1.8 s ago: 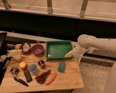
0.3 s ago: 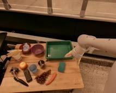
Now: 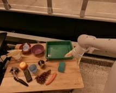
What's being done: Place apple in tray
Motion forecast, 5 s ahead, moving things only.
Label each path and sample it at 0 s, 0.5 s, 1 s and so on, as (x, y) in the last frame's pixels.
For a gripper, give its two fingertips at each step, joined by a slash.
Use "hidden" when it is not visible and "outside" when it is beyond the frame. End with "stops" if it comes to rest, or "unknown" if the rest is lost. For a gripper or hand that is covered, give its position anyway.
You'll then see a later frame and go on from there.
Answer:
robot's right gripper: (67, 57)/(78, 65) (65, 57)/(76, 64) (53, 55)/(65, 60) (45, 54)/(58, 59) (45, 52)/(57, 57) (35, 49)/(48, 51) (24, 52)/(38, 51) (24, 52)/(38, 51) (21, 56)/(34, 55) (18, 58)/(31, 57) (18, 58)/(31, 58)

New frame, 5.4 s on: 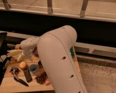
yellow-red apple: (23, 66) (23, 66) (23, 66) (22, 66) (21, 66) (21, 65) (22, 62) (28, 57) (34, 54) (40, 50) (46, 49)
robot's right gripper: (20, 61)/(33, 61) (20, 60)/(32, 62) (20, 62)/(32, 64) (19, 64)/(30, 66) (22, 64)/(25, 65) (23, 64)/(24, 64) (25, 61)/(26, 61) (32, 53)/(33, 53) (43, 50)/(44, 50) (43, 50)/(44, 50) (49, 46)/(50, 47)

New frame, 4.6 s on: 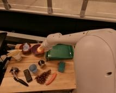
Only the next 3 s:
yellow-red apple: (41, 50) (47, 49) (53, 48) (56, 49) (57, 50) (57, 52) (57, 53)
robot's right gripper: (44, 50)/(44, 50) (51, 46)/(52, 46) (57, 48)/(58, 48) (60, 49)/(60, 49) (59, 50)/(60, 51) (57, 49)/(62, 55) (55, 48)/(62, 55)

